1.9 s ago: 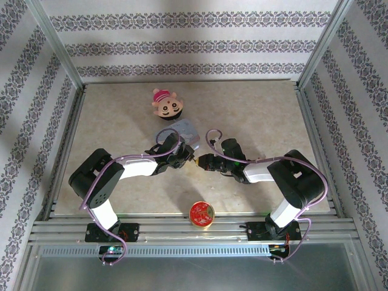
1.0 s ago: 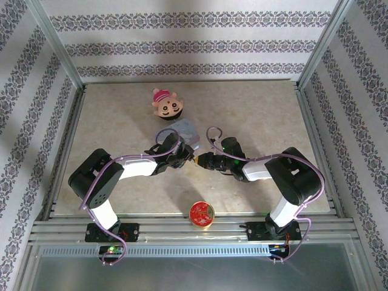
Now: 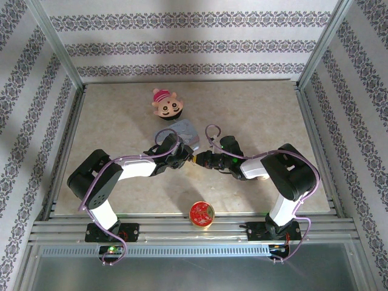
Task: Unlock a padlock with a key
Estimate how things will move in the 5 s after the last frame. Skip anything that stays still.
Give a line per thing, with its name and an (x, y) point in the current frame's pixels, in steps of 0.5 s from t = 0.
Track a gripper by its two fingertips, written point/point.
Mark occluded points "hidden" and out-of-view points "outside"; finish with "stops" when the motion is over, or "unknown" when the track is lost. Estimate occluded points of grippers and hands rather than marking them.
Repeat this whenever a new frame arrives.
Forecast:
robot's left gripper: (191, 156)/(194, 153) (190, 156)/(193, 152) (190, 157)/(193, 153) (190, 157)/(193, 154) (190, 157)/(193, 154) (190, 157)/(193, 154) (190, 161)/(195, 154) (187, 158)/(191, 153) (189, 152)/(190, 150) (188, 153)/(189, 152) (186, 157)/(186, 157)

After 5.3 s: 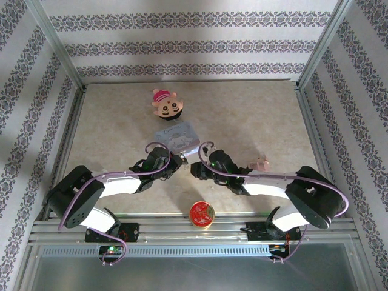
small black padlock: (184, 159) (183, 159) (183, 159) hidden hidden (188, 156) (188, 155) (189, 154) (188, 154) stops
small silver key: (186, 167) (186, 166) hidden hidden hidden hidden hidden (193, 159) (192, 160) stops
robot's left gripper: (183, 160)/(184, 160) (185, 161)/(185, 161) (185, 162)/(185, 162) (186, 162)/(186, 162) (186, 161)/(186, 161) (187, 162)/(187, 162) (189, 161)/(189, 161) (186, 165)/(188, 163) (173, 158)/(186, 148) (152, 143)/(171, 136) (147, 129)/(166, 126)
robot's right gripper: (191, 167)/(196, 167) (187, 169)/(192, 167) (184, 170)/(190, 166) (186, 169)/(190, 166) (188, 166)/(188, 166) (190, 166)/(190, 166) (192, 165)/(193, 165) (193, 158)/(193, 159) (191, 161)/(191, 161) stops

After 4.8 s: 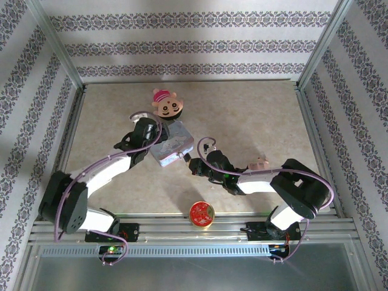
small black padlock: (186, 156) (186, 156) (188, 156) (190, 154) (190, 153) (191, 152) (191, 151) (192, 151) (193, 149) (197, 148) (211, 144)
small silver key: (190, 162) (191, 162) (192, 162) (194, 160) (194, 159) (194, 158) (194, 157) (193, 157) (194, 156) (197, 155) (211, 151)
robot's left gripper: (144, 131)/(164, 126) (152, 130)/(167, 128) (157, 131)/(169, 129) (157, 132)/(169, 130) (156, 133)/(168, 131) (156, 134)/(168, 132) (155, 137)/(168, 135) (155, 138)/(168, 135) (155, 138)/(168, 136) (150, 138)/(168, 135) (142, 134)/(161, 129)
robot's right gripper: (189, 162)/(189, 162) (189, 161)/(189, 161) (191, 162)/(191, 162) (192, 160)/(192, 160) (191, 161)/(191, 161) (192, 159)/(192, 159) (192, 160)/(192, 160) (191, 158)/(191, 158) (191, 156)/(191, 156) (197, 156)/(197, 156) (211, 153)/(211, 153)

